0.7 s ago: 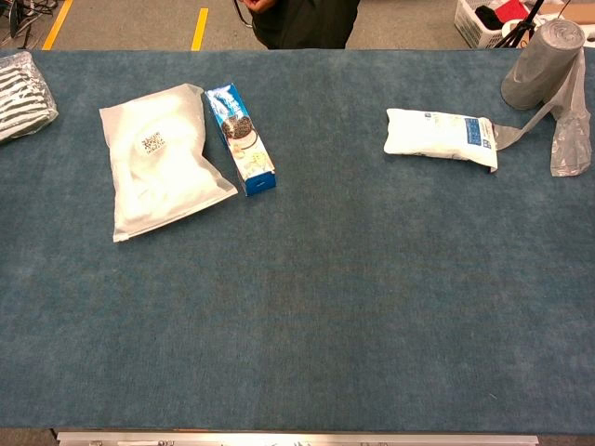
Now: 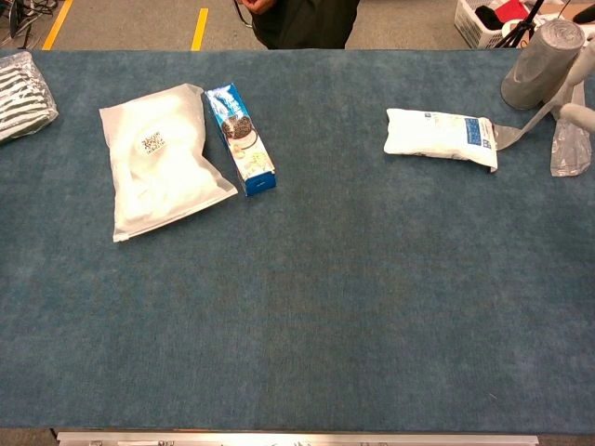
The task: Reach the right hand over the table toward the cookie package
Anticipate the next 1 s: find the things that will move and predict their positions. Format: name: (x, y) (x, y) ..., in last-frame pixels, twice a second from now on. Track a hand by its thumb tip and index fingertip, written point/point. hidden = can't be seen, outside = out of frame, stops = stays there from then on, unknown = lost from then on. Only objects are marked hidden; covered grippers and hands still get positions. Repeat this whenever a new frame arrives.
right robot hand: (562, 111)/(571, 81) (438, 111)/(453, 107) (332, 144)/(345, 138)

